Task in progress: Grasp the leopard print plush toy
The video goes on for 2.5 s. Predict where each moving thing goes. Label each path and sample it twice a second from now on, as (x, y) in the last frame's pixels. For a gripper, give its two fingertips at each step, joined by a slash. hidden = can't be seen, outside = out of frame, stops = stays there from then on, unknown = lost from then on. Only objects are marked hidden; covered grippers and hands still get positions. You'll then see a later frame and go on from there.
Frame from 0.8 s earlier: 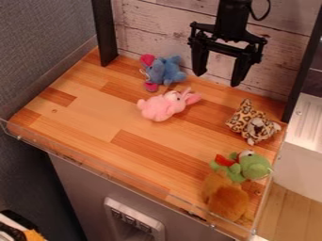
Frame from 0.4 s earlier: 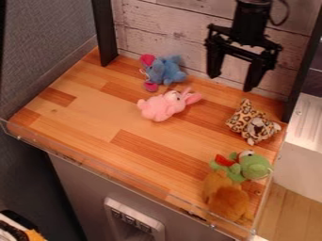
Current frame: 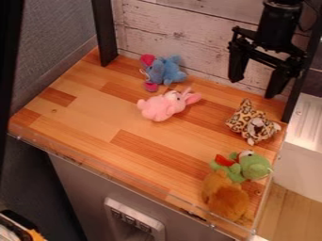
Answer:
black robot gripper: (235, 81)/(269, 98) (237, 97)/(274, 112) (238, 105)/(274, 121) (238, 110)/(273, 128) (238, 115)/(272, 136) (238, 117)/(273, 136)

